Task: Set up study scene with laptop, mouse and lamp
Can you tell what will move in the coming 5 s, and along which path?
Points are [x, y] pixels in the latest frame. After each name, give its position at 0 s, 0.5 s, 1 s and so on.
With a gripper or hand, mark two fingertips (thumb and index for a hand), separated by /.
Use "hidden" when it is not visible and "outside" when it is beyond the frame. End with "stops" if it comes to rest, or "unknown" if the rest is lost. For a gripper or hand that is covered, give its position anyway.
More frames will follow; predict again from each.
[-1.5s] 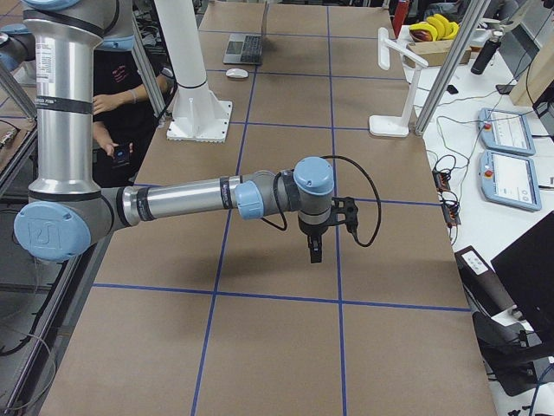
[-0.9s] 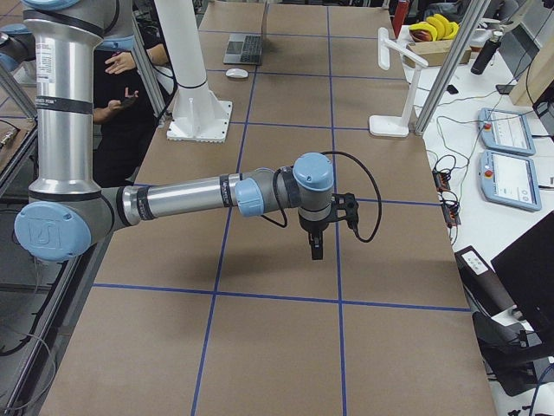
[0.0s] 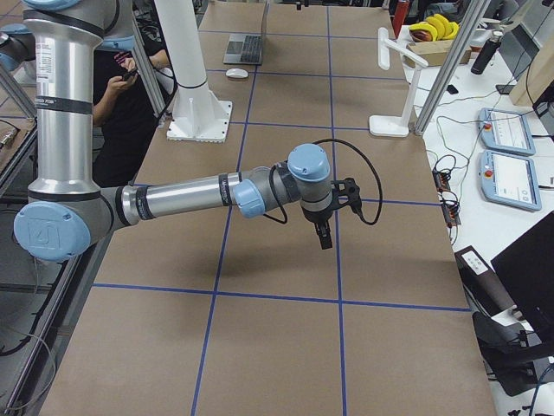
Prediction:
robot's left gripper: [306, 4]/[299, 7] [293, 17]/[282, 18] [283, 29]/[269, 28] [279, 29]/[263, 28] [272, 28]/[257, 25] [268, 30]/[253, 27] [266, 33]/[250, 30] [263, 32]/[249, 28] stops

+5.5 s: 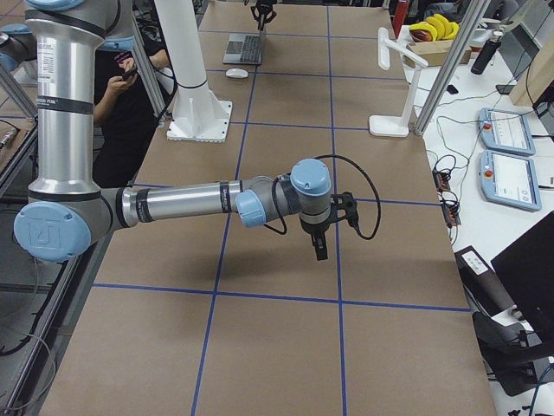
grey laptop: [246, 45] [248, 45] [249, 45] [256, 47] [268, 49] [282, 56] [296, 62] [307, 70] [306, 79] [305, 89] [310, 93]
robot's left gripper: [261, 29]/[258, 28] [264, 26]/[263, 25] [269, 22]/[268, 22] [274, 19]/[273, 19] [283, 19]/[282, 19] [299, 20]/[298, 20] [315, 29]/[314, 29] [324, 34]/[323, 34] [322, 50]/[321, 51] [322, 63]/[321, 63] [330, 69]/[329, 69]
robot's right gripper: [315, 228]/[321, 256] [315, 230]/[321, 258] [315, 233]/[320, 261] [315, 233]/[320, 261] [314, 234]/[319, 262] [314, 235]/[319, 263] [313, 236]/[318, 264] [310, 243]/[314, 271] [309, 246]/[312, 274] stops

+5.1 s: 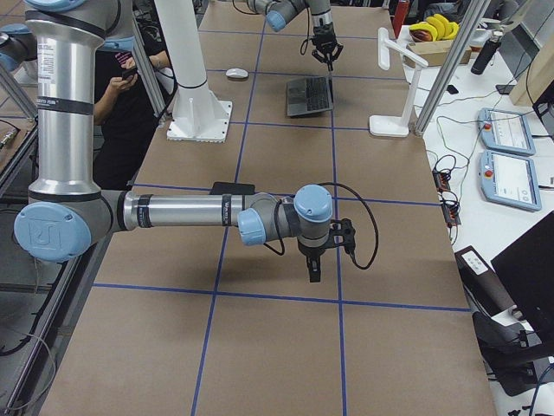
robot's left gripper: [330, 70]/[329, 70] [330, 72]/[329, 72] [328, 77]/[327, 77] [327, 78]/[325, 79] [330, 76]/[322, 78] [331, 67]/[316, 71] [322, 52]/[303, 58] [315, 36]/[299, 41] [310, 24]/[297, 29] stops
robot's right gripper: [311, 248]/[314, 276] [312, 248]/[315, 276] [312, 248]/[315, 276] [312, 248]/[315, 276] [313, 247]/[316, 275] [313, 246]/[316, 274] [310, 241]/[314, 268] [285, 211]/[290, 236] [260, 177]/[262, 199] [249, 173]/[248, 193] [244, 177]/[243, 197]

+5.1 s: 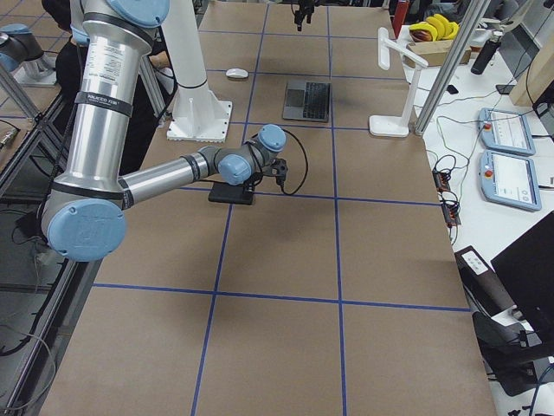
black mouse pad: [231, 193] [231, 193] [231, 193] [231, 193] [231, 193] [231, 193] [230, 193] [229, 193] [236, 188] [254, 179] [272, 169]
robot's right gripper: [244, 179]/[242, 199] [241, 181]/[240, 200] [243, 181]/[243, 199] [241, 185]/[240, 202] [239, 188]/[239, 204] [238, 192]/[238, 202] [238, 193]/[237, 204] [237, 197]/[236, 200] [237, 195]/[237, 196] [247, 183]/[247, 184] [275, 160]/[275, 160]

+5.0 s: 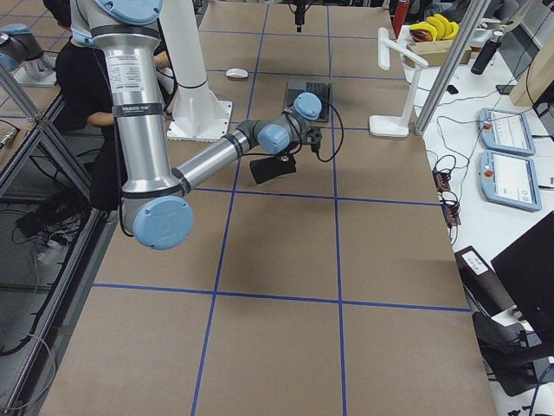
black mouse pad: [273, 169] [291, 151] [309, 132] [322, 123] [322, 134] [321, 143] stops
hand on the left: outside outside outside [137, 106]/[144, 110] [132, 91]/[141, 94] [128, 79]/[138, 80] stops
robot's left gripper: [302, 23]/[298, 30] [287, 27]/[286, 35] [270, 38]/[270, 48] [248, 52]/[248, 62] [238, 57]/[237, 67] [237, 59]/[236, 69] [238, 62]/[236, 72] [238, 67]/[237, 77] stops
robot's right gripper: [276, 159]/[275, 159] [300, 128]/[301, 129] [316, 116]/[316, 117] [328, 108]/[328, 108] [330, 112]/[330, 112] [328, 107]/[331, 112] [326, 101]/[335, 114] stops

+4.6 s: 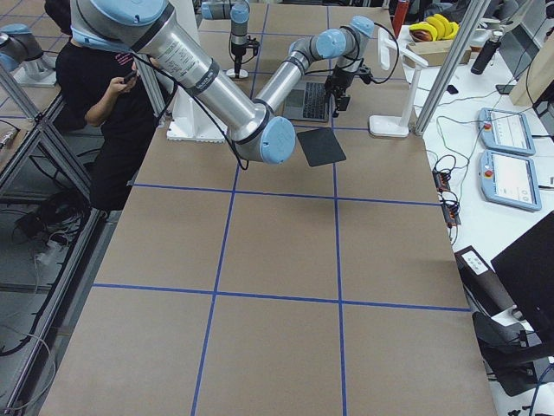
white computer mouse: [236, 74] [236, 74] [236, 74] [236, 75] [235, 76] [235, 76] [235, 77] [242, 76] [253, 78] [268, 83] [273, 87]
robot's left gripper: [238, 67]/[236, 77] [238, 68]/[236, 77] [238, 69]/[236, 77] [238, 70]/[236, 77] [237, 71]/[236, 78] [237, 71]/[236, 77] [237, 72]/[235, 79] [242, 69]/[241, 74] [253, 74]/[251, 79] [270, 79]/[269, 85] [283, 90]/[282, 97]
robot's right gripper: [325, 103]/[334, 117] [326, 104]/[335, 117] [326, 104]/[335, 117] [326, 104]/[335, 118] [326, 104]/[335, 118] [326, 105]/[335, 118] [326, 106]/[334, 119] [325, 108]/[334, 122] [325, 116]/[334, 129] [326, 119]/[336, 133] [326, 120]/[336, 135]

